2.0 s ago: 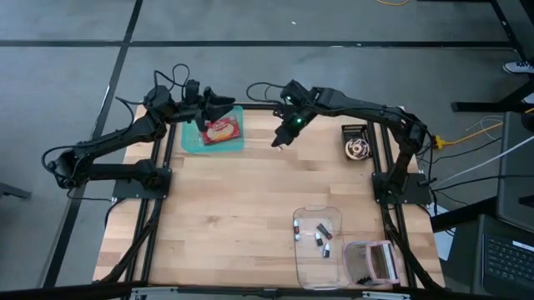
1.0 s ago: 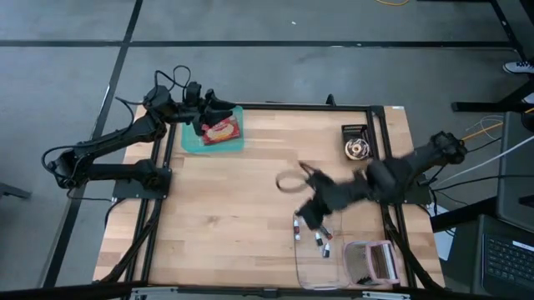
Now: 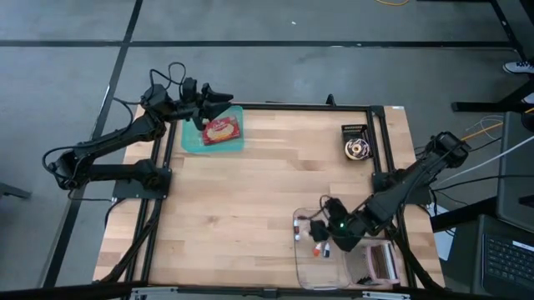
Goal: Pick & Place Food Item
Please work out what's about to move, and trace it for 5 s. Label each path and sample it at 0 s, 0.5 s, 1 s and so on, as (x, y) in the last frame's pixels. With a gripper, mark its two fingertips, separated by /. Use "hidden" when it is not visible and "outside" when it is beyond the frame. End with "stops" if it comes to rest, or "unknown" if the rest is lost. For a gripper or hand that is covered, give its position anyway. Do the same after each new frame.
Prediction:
robot's left gripper: (233, 97)/(232, 103) (223, 76)/(225, 82) (198, 57)/(201, 63) (184, 78)/(184, 78) (161, 88)/(161, 88) (153, 104)/(153, 104) (140, 117)/(140, 117) (183, 133)/(183, 134) (205, 143)/(205, 143) (212, 153)/(212, 154) (214, 160)/(214, 160)
robot's right gripper: (310, 234)/(322, 231) (316, 159)/(321, 156) (330, 146)/(330, 145) (349, 162)/(349, 162) (344, 152)/(343, 151) (328, 169)/(328, 167) (348, 175)/(348, 174) (348, 182)/(347, 180) (346, 186)/(345, 185) (338, 206)/(337, 205) (340, 217)/(339, 216)

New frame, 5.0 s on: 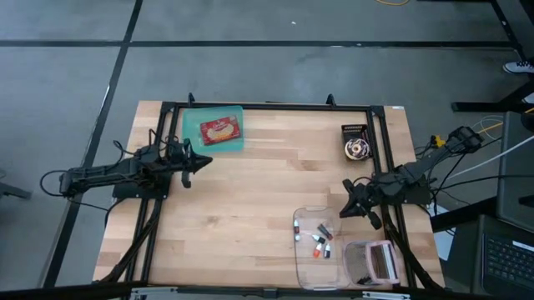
robot's right gripper: (340, 217)/(339, 216) (338, 213)/(338, 212) (341, 217)/(340, 216) (341, 217)/(340, 215) (350, 210)/(349, 209) (351, 211)/(350, 210) stops

